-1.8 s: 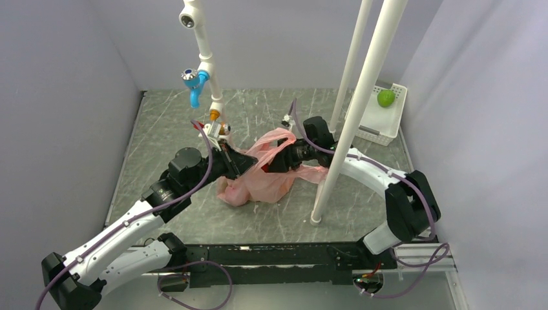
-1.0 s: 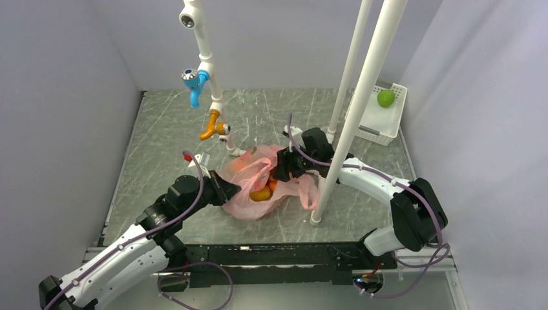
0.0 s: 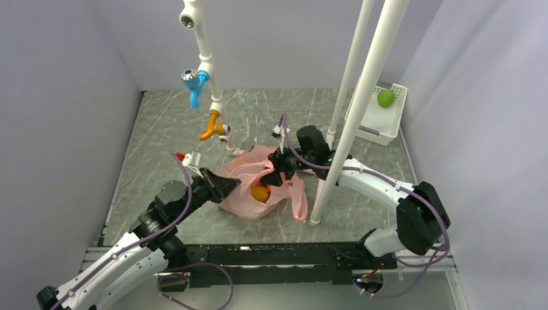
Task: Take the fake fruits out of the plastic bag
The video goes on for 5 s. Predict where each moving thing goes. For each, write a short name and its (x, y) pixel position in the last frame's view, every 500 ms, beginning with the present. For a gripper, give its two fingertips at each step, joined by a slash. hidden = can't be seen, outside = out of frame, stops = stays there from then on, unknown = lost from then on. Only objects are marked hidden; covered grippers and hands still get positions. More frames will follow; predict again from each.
round orange fruit: (268, 187) (271, 187) (279, 187) (281, 180) (284, 183) (286, 183) (286, 185) (287, 182) (283, 180) (281, 177) (288, 164)
robot's left gripper: (239, 180)/(239, 180) (239, 182)/(239, 182) (238, 186)/(238, 186) (239, 191)/(239, 191) (240, 183)/(240, 183) (238, 186)/(238, 186) stops
robot's right gripper: (260, 181)/(269, 171) (262, 181)/(264, 179) (279, 185)/(288, 179) (274, 178)/(290, 168) (281, 183)/(298, 174) (286, 190)/(306, 180) (272, 174)/(280, 169) (278, 186)/(292, 177) (278, 184)/(295, 174) (279, 185)/(293, 176) (270, 170)/(280, 162)

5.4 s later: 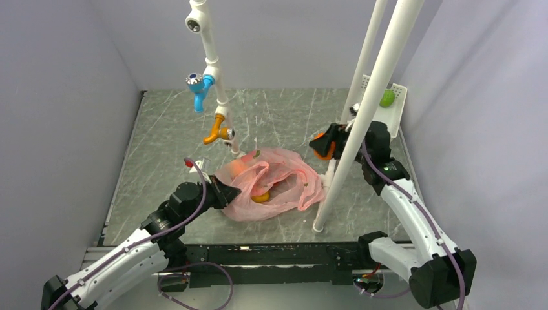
round orange fruit: (324, 146) (353, 129) (363, 108) (360, 112) stops
robot's right gripper: (312, 142)/(327, 142) (356, 127)/(372, 137) (363, 98)/(381, 107) (357, 117)/(377, 129) (334, 157)/(349, 162) (293, 180)/(300, 176) (277, 186)/(284, 181) (266, 186)/(274, 179) (262, 173)/(278, 162) (267, 175)/(281, 166) (270, 179)/(279, 174)

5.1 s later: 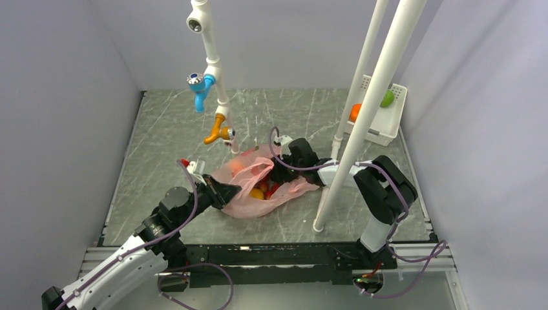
bunch of red fruits: (268, 182) (262, 184) (258, 183) (254, 186) (255, 186) (259, 174) (270, 164) (305, 133) (346, 137) (365, 130) (384, 111)
yellow-orange mango: (237, 168) (235, 171) (233, 172) (231, 174) hidden (254, 183) (257, 187) stops
brownish yellow oval fruit: (256, 194) (250, 197) (249, 198) (247, 198) hidden (245, 196) stops
robot's left gripper: (240, 186)/(240, 186) (240, 188)/(240, 188) (239, 189)/(239, 189) (229, 186)/(229, 186) (223, 178)/(223, 178) (217, 182)/(217, 182) (217, 185)/(217, 185) stops
robot's right gripper: (271, 179)/(279, 174) (267, 177)/(269, 176) (262, 176)/(264, 175) (261, 181)/(263, 181) (265, 189)/(266, 188) (273, 172)/(274, 171) (288, 169)/(289, 168) (316, 137)/(318, 137) (355, 145)/(358, 146) (367, 134)/(370, 136) (381, 89)/(397, 98)

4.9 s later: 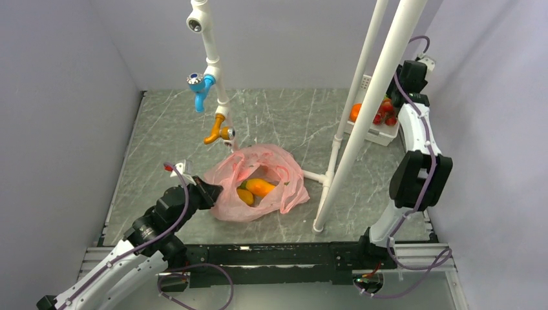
round green fruit: (383, 96) (371, 93) hidden hidden (371, 93) (367, 94) stops
robot's right gripper: (385, 87)/(400, 97) (365, 126)/(381, 136) (379, 114)/(397, 128) (373, 115)/(388, 126) (380, 115)/(381, 116) (379, 107)/(381, 108) (381, 108)/(382, 109) (364, 129)/(381, 136) (338, 156)/(354, 162) (297, 170)/(305, 167) (266, 180)/(274, 174)

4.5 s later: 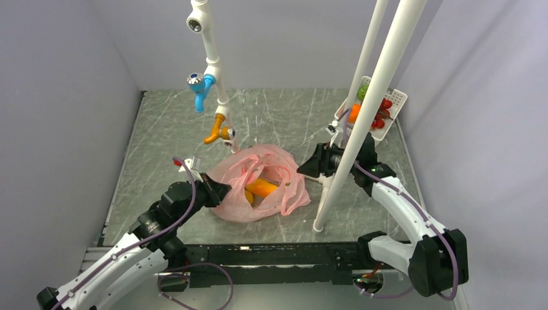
yellow-orange mango: (260, 188) (262, 188) (261, 190) (260, 188) (265, 180) (269, 180) (269, 187) (297, 157) (346, 164) (360, 151) (367, 130)
robot's right gripper: (297, 170)/(306, 167) (266, 180)/(274, 174) (252, 192)/(262, 181) (254, 195)/(264, 180) (256, 192)/(265, 180) (263, 187)/(268, 179) (262, 197)/(264, 189) (287, 154)/(297, 148) (344, 151)/(359, 158) (368, 142)/(380, 152) (370, 97)/(387, 109)

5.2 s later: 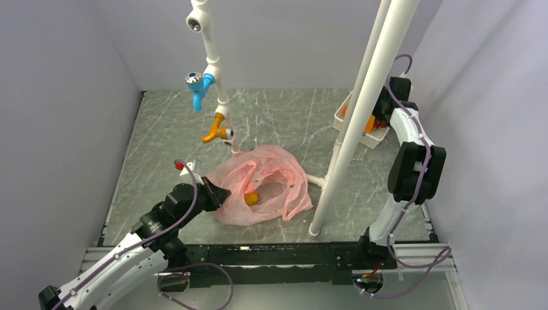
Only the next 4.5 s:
robot's left gripper: (229, 191)/(229, 191) (230, 191)/(230, 191) (235, 188)/(235, 188) (243, 176)/(243, 176) (249, 172)/(249, 172) (243, 177)/(243, 177) (235, 182)/(235, 182) (231, 184)/(231, 184) (231, 185)/(231, 185) (235, 185)/(235, 185)
robot's right gripper: (364, 108)/(382, 120) (356, 147)/(373, 160) (313, 162)/(327, 163) (283, 169)/(292, 165) (268, 186)/(280, 179) (253, 185)/(267, 177) (244, 190)/(256, 178) (244, 199)/(255, 184) (254, 193)/(256, 190) (263, 179)/(268, 175)

